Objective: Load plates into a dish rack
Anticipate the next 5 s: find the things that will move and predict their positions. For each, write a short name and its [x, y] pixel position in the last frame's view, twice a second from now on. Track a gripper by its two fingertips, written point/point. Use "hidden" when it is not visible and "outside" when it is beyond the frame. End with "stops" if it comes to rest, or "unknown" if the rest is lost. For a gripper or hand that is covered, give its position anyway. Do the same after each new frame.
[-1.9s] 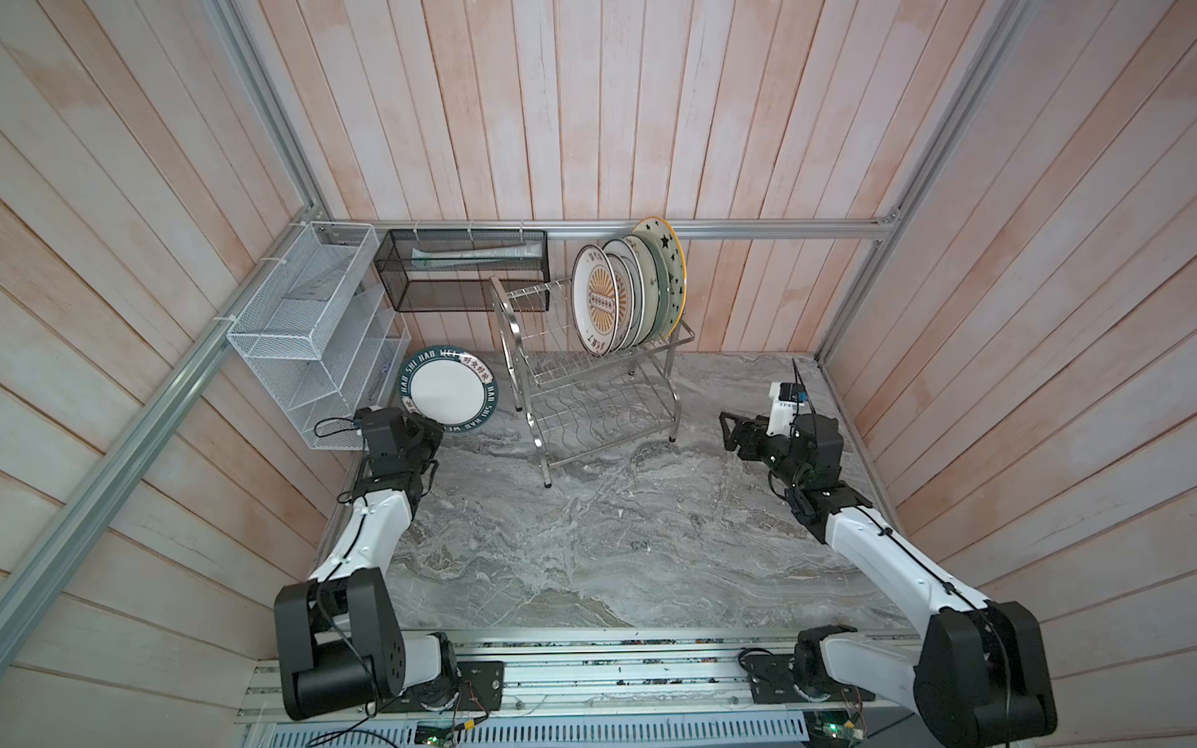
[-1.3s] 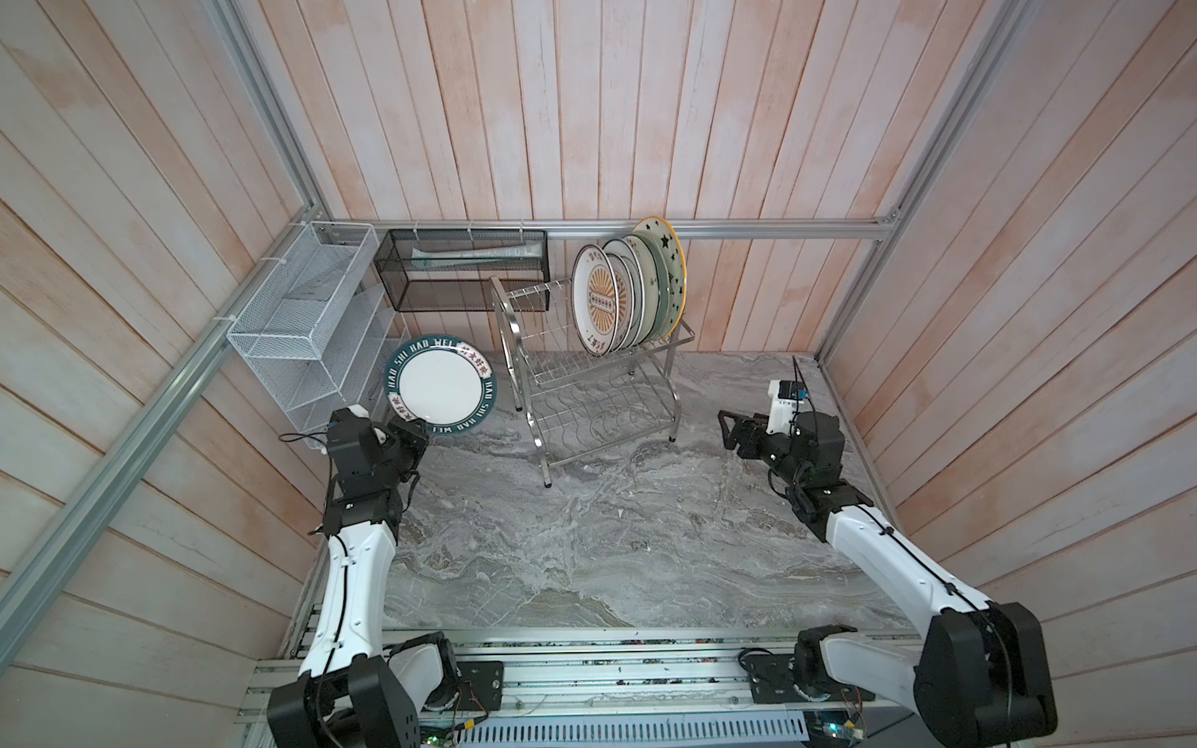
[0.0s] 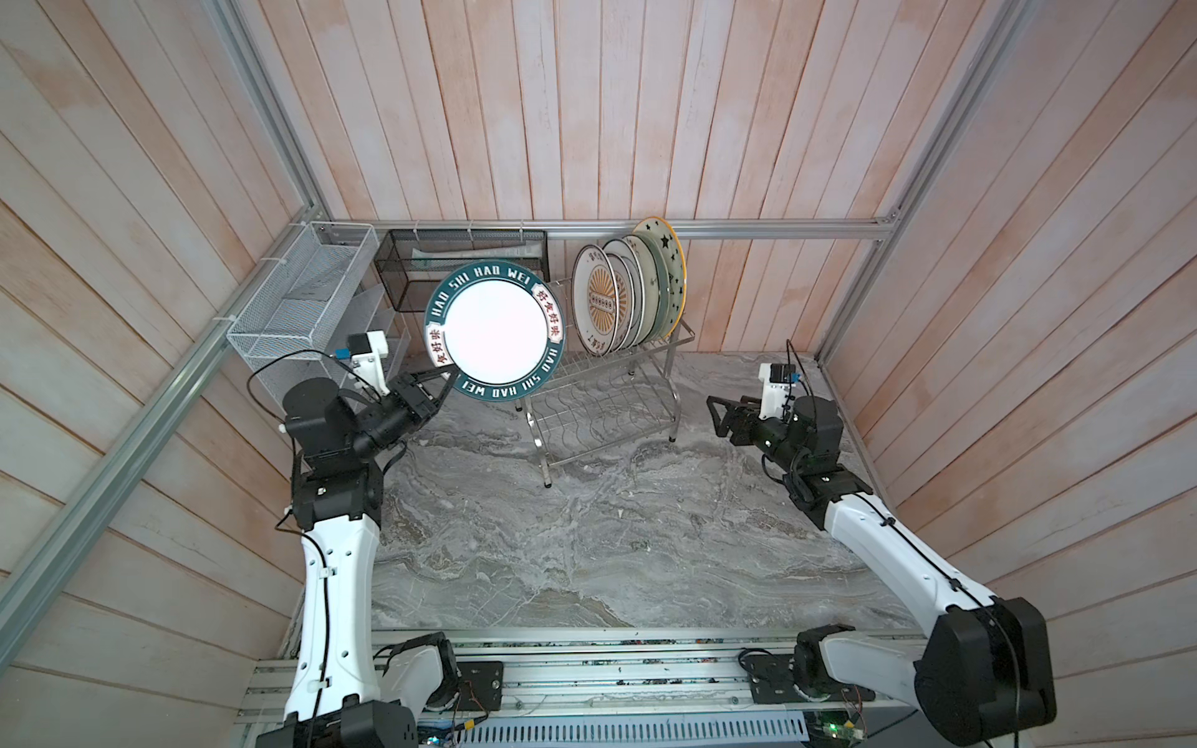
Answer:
white plate with green lettered rim: [494, 331] [579, 386] [630, 419] [629, 419] [625, 418] [622, 413] [629, 411] [642, 388] [628, 348] [614, 308] [605, 263]
robot's left gripper: [458, 370]/[458, 369] [562, 411]/[562, 411] [581, 427]/[582, 427] [581, 428]/[582, 428] [575, 428]/[576, 428] [571, 427]/[572, 427] [561, 420]/[574, 422] [535, 411]/[551, 412] [496, 419]/[511, 415] [496, 432]/[510, 427] [498, 440]/[512, 435]
robot's right gripper: [709, 399]/[740, 399] [719, 387]/[749, 380] [722, 398]/[741, 382] [680, 415]/[688, 405] [658, 425]/[661, 421] [655, 417]/[657, 416] [667, 412]/[669, 411] [683, 400]/[685, 398] [689, 370]/[691, 368] [663, 327]/[666, 324] [641, 274]/[645, 272]

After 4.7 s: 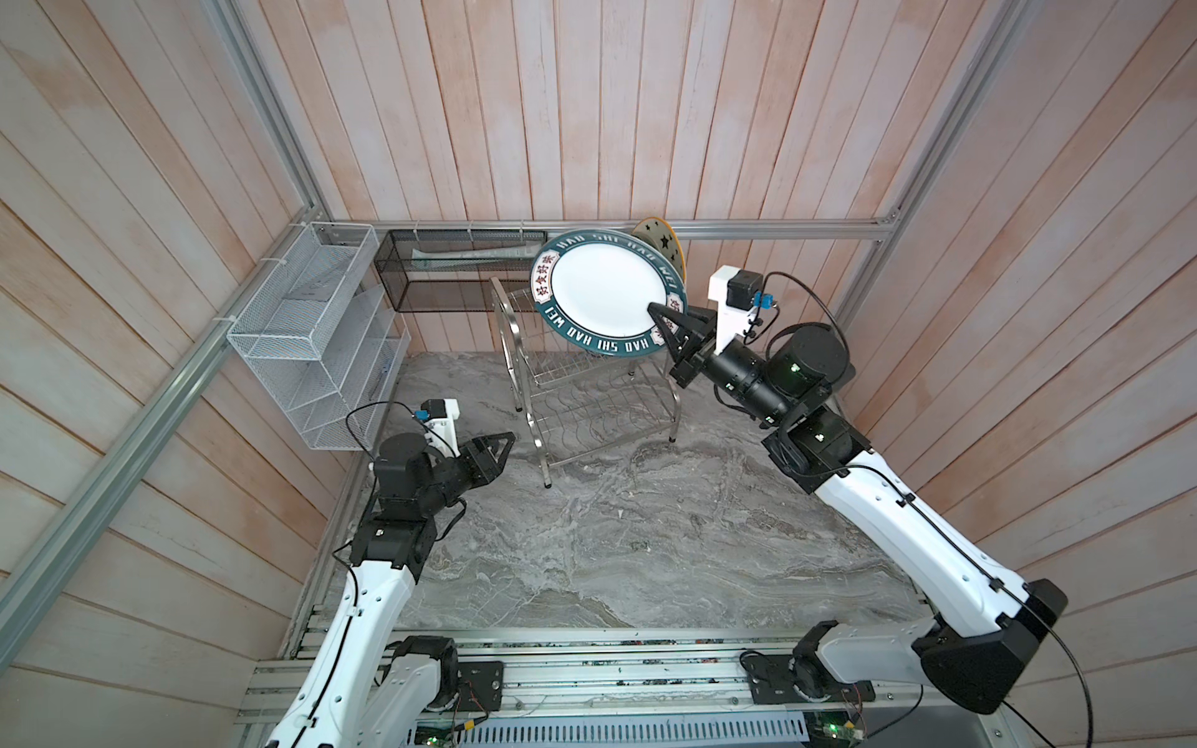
white plate with green lettered rim: [608, 292] [603, 248] [576, 248] [568, 262] [564, 279] [561, 295] [563, 294] [561, 301] stops
robot's right gripper: [650, 305]/[653, 303] [634, 268]/[638, 267] [601, 262]/[605, 261] [585, 289]/[589, 288] [584, 302]/[588, 302] [584, 309]/[588, 309] [584, 308]/[588, 308] [579, 312]/[583, 312] stops

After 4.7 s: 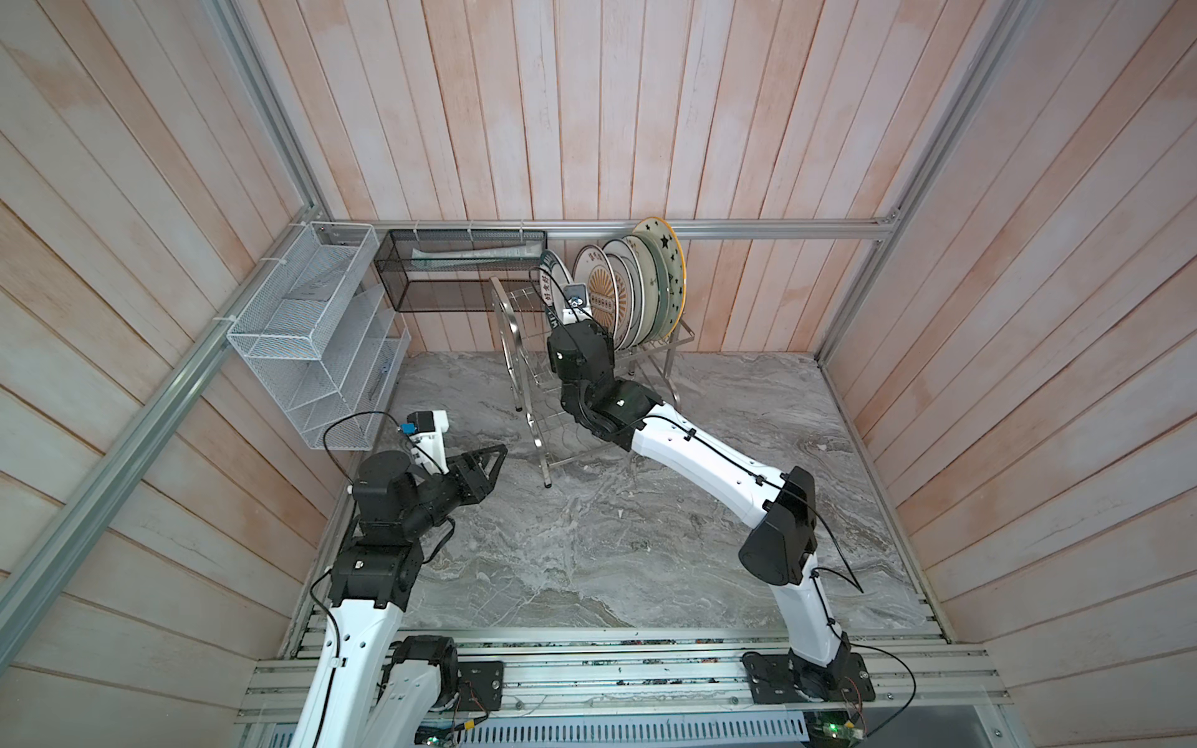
robot's left gripper: [490, 453]/[505, 449] [490, 454]/[506, 449] [490, 455]/[507, 450] [491, 455]/[508, 450] [491, 453]/[508, 448] [487, 433]/[505, 427] [479, 416]/[501, 409] [453, 408]/[487, 394] [427, 427]/[466, 412] [415, 465]/[457, 449] [417, 466]/[460, 455]
robot's right gripper: [577, 319]/[583, 318] [570, 317]/[591, 315] [562, 305]/[590, 301] [568, 284]/[596, 280] [560, 275]/[593, 267] [646, 253]/[683, 246] [771, 309]/[809, 314] [797, 345]/[852, 361] [801, 375]/[856, 390] [797, 399]/[850, 411] [804, 420]/[855, 435]

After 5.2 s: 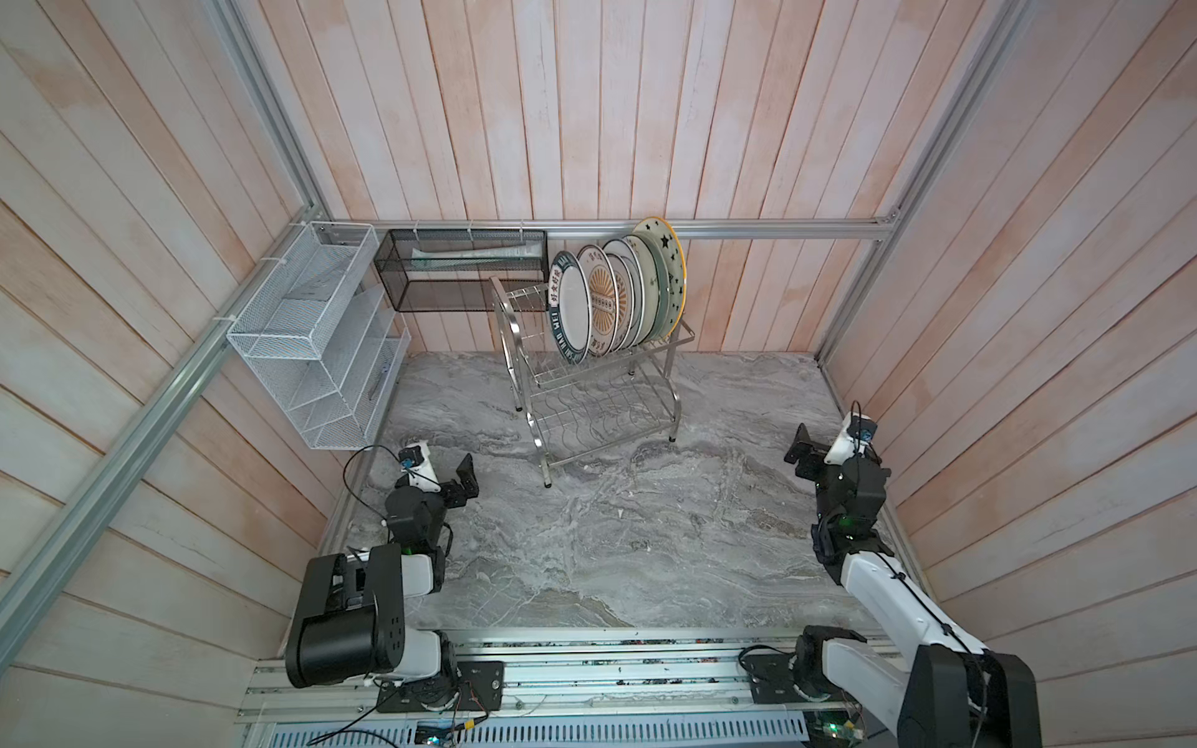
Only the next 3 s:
robot's left gripper: [426, 464]/[469, 456] [440, 457]/[483, 456] stops
robot's right gripper: [803, 426]/[853, 440] [785, 452]/[832, 463] [764, 457]/[808, 461] [760, 453]/[804, 456] [760, 453]/[804, 455] [760, 453]/[804, 455] [771, 450]/[817, 460]

